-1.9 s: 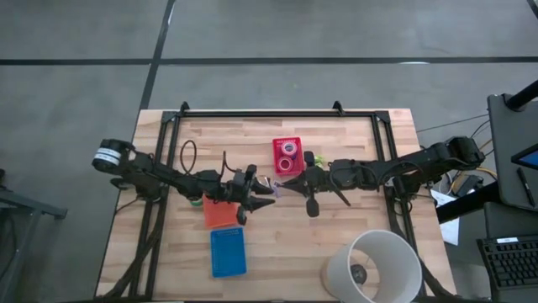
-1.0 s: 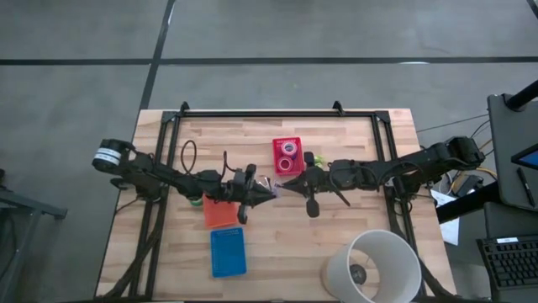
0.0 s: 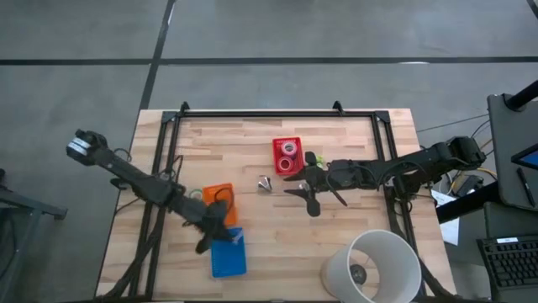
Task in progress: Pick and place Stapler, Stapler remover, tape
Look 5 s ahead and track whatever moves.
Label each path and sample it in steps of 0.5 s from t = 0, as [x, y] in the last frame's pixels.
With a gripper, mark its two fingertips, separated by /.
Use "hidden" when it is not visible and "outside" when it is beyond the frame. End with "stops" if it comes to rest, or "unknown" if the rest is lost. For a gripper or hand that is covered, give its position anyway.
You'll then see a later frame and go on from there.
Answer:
lavender staple remover: [236, 237] [227, 246] [229, 244] [232, 243] stops
teal staple remover: [306, 183] [306, 183] hidden hidden hidden hidden hidden hidden hidden hidden [275, 200]
robot's left gripper: [233, 241]/[233, 241] [223, 253]/[223, 253] [227, 247]/[227, 249] [246, 222]/[246, 228] [256, 205]/[255, 212] [260, 206]/[259, 213] [260, 207]/[259, 214] [260, 208]/[260, 215] [260, 212]/[259, 218] [259, 205]/[259, 211] [261, 198]/[261, 204]
robot's right gripper: [284, 190]/[284, 181] [284, 188]/[284, 180] [284, 188]/[284, 181] [291, 177]/[293, 172] [304, 181]/[306, 178] [308, 185]/[311, 183] [309, 187]/[311, 186] [306, 184]/[306, 184] [291, 189]/[291, 189] [282, 193]/[282, 193] [276, 196]/[276, 196]

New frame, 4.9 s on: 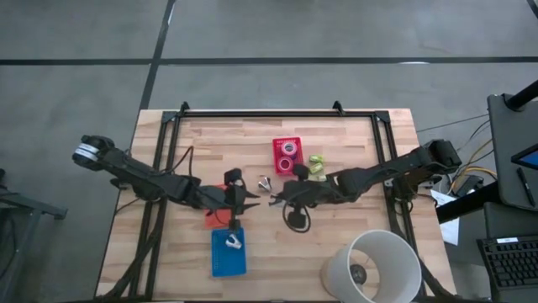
teal staple remover: [275, 200] [274, 199] [273, 198] [272, 198] [259, 214] [240, 238] [230, 247] [227, 257] stops
robot's left gripper: [260, 197]/[260, 203] [267, 200]/[267, 206] [269, 202]/[269, 205] [268, 204]/[268, 204] [260, 211]/[260, 211] [227, 254]/[227, 255] [224, 250]/[224, 251] [229, 250]/[229, 253] [251, 234]/[250, 239] [253, 217]/[252, 224] [254, 220]/[254, 226]
robot's right gripper: [278, 196]/[278, 196] [274, 194]/[274, 194] [274, 193]/[274, 193] [275, 195]/[275, 195] [275, 201]/[275, 193] [274, 201]/[275, 191] [275, 198]/[276, 190] [274, 188]/[276, 179] [268, 185]/[270, 179] [259, 187]/[261, 181] [258, 190]/[259, 184]

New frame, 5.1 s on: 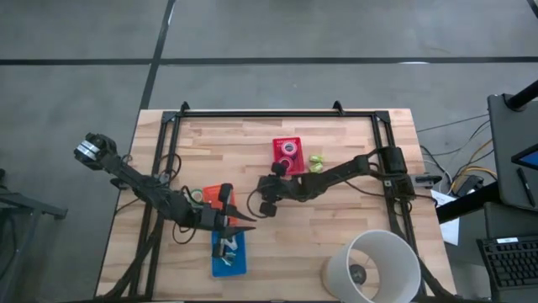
black and silver staple remover: hidden hidden hidden hidden [270, 177] [276, 178] [276, 184] stops
robot's left gripper: [254, 220]/[254, 226] [254, 220]/[254, 226] [254, 220]/[254, 226] [255, 220]/[254, 226] [255, 219]/[255, 225] [257, 199]/[258, 204] [258, 186]/[259, 191] [262, 189]/[264, 199] [264, 187]/[266, 196] stops
robot's right gripper: [258, 190]/[259, 184] [262, 187]/[262, 185] [261, 186]/[261, 186] [262, 187]/[262, 187] [274, 181]/[274, 181] [276, 187]/[276, 187] [278, 192]/[278, 192] stops

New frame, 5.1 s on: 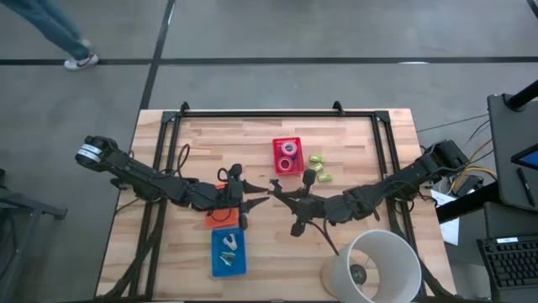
black and silver staple remover: [273, 186] [274, 187] [270, 193] [251, 220] [231, 247] [229, 251] [230, 252] stops
robot's left gripper: [268, 189]/[269, 196] [270, 193]/[270, 193] [270, 193]/[270, 193] [263, 196]/[263, 196] [227, 254]/[227, 254] [222, 260]/[222, 261] [223, 253]/[222, 258] [195, 218]/[195, 222] [193, 200]/[195, 209] [196, 198]/[198, 209] [198, 206]/[199, 210]
robot's right gripper: [276, 194]/[276, 194] [275, 196]/[275, 196] [275, 198]/[275, 197] [278, 208]/[279, 197] [278, 204]/[280, 193] [278, 202]/[279, 192] [278, 201]/[279, 192] [278, 200]/[279, 192] stops

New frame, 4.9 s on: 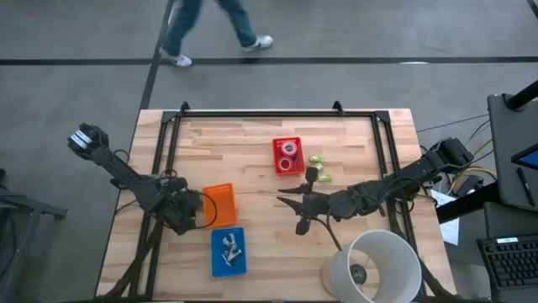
green tape roll: hidden hidden [205, 188] [235, 215] [246, 215] [257, 215] [262, 215] [264, 209] [268, 196] [275, 178] [282, 158]
robot's left gripper: [197, 203]/[198, 210] [193, 208]/[193, 211] [207, 192]/[208, 195] [231, 220]/[230, 224] [236, 219]/[235, 223] [254, 220]/[253, 223] [260, 222]/[259, 226] [261, 220]/[260, 225] [261, 194]/[262, 205] [255, 177]/[259, 187] [253, 175]/[258, 185]
robot's right gripper: [278, 196]/[279, 191] [278, 195]/[279, 191] [278, 193]/[279, 190] [274, 205]/[274, 199] [265, 213]/[265, 201] [264, 213]/[264, 198] [264, 212]/[264, 201] [264, 207]/[264, 205] [270, 190]/[270, 188] [279, 174]/[280, 172] [290, 150]/[291, 149]

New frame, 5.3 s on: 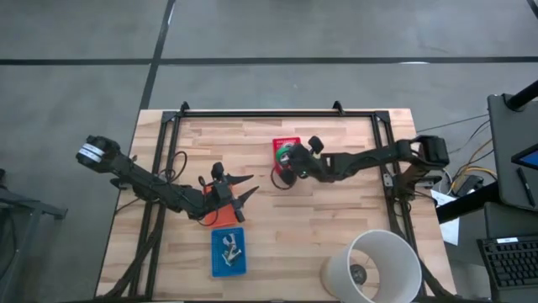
robot's right gripper: [288, 153]/[289, 152] [290, 157]/[292, 156] [290, 161]/[294, 157] [286, 169]/[291, 163] [292, 179]/[295, 172] [315, 192]/[318, 181] [326, 186]/[328, 175] [326, 184]/[328, 173] [325, 186]/[326, 177] [323, 184]/[324, 180] [319, 190]/[319, 186]

